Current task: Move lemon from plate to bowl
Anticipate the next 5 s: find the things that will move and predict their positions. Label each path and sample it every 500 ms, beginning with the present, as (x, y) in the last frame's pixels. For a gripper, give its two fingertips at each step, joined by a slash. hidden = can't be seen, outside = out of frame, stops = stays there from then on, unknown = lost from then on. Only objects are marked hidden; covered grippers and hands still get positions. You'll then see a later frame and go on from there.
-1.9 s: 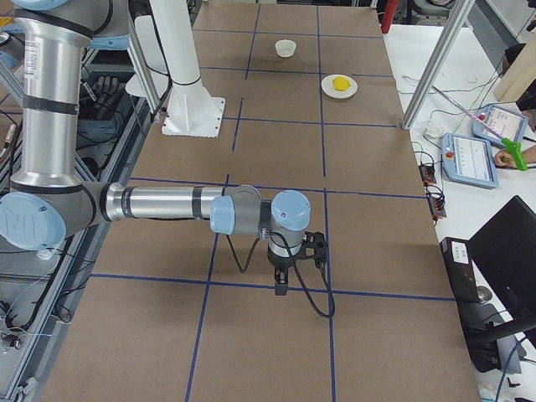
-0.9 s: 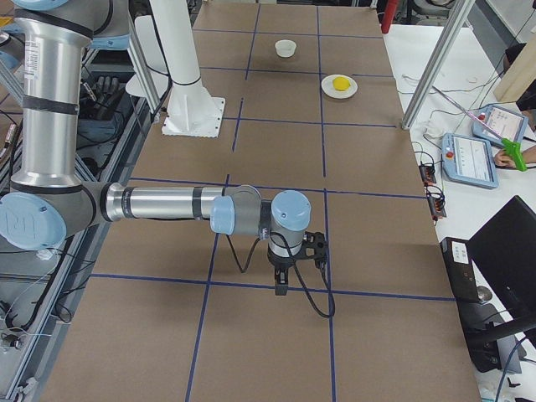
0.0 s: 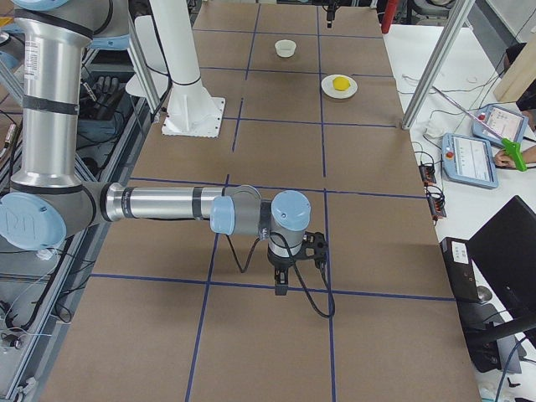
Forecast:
yellow lemon: (341, 84) (341, 84) (341, 84) (341, 84) (341, 84) (341, 82) (339, 72) (337, 62) (313, 43) (301, 37) (293, 39)
robot's left gripper: (331, 23)/(328, 31) (338, 42)/(337, 50) (342, 61)/(342, 70) (341, 73)/(341, 83) (338, 80)/(339, 89) (337, 83)/(337, 92) (340, 81)/(341, 88) (333, 65)/(334, 71) (310, 46)/(311, 52) (297, 37)/(297, 43) (289, 43)/(289, 49)

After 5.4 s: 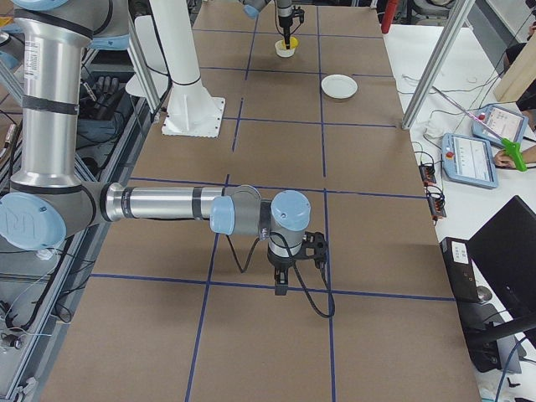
robot's left gripper: (287, 45)/(287, 51) (285, 40)/(283, 49) (286, 35)/(283, 43) (299, 14)/(294, 22) outside/(296, 4) stops

